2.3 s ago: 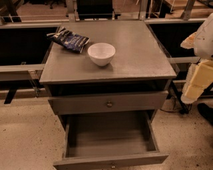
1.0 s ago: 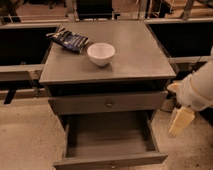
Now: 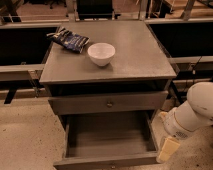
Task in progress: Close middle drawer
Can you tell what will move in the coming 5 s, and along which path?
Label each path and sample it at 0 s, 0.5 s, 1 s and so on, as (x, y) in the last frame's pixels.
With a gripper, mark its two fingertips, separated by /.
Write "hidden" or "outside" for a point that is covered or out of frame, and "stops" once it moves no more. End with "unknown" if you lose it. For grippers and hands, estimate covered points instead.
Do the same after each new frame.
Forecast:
robot gripper: (159, 114)/(159, 161) (156, 129)/(156, 169) (148, 139)/(152, 169) (145, 139)/(150, 169) (137, 143)/(146, 169) (129, 152)/(140, 169) (128, 169)/(130, 169) (126, 169)/(127, 169) (123, 169)/(124, 169) (121, 169)/(122, 169) (118, 169)/(119, 169)

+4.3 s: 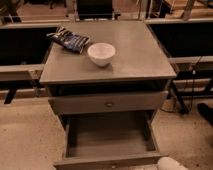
gray wooden drawer with knob: (110, 137) (110, 137) (110, 137) (110, 137) (110, 137) (110, 135) (110, 132) (109, 129) (109, 128) (109, 126) (109, 124)
robot gripper: (122, 169)/(123, 169) (119, 169)/(120, 169) (117, 169)/(118, 169) (116, 169)/(116, 169) (116, 168)/(116, 169) (116, 164)/(116, 166) (116, 159)/(115, 161) (115, 157)/(115, 158) (114, 159)/(114, 161) (113, 160)/(113, 162) (112, 159)/(112, 161)

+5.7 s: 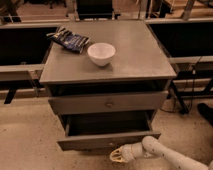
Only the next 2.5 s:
gray wooden drawer with knob: (109, 121) (108, 120) (108, 118) (108, 114) (107, 110) (107, 109)
robot gripper: (110, 157)/(110, 159) (104, 158)/(105, 160) (101, 155)/(101, 157) (98, 150)/(99, 152) (97, 145)/(97, 147) (98, 145)/(98, 147)

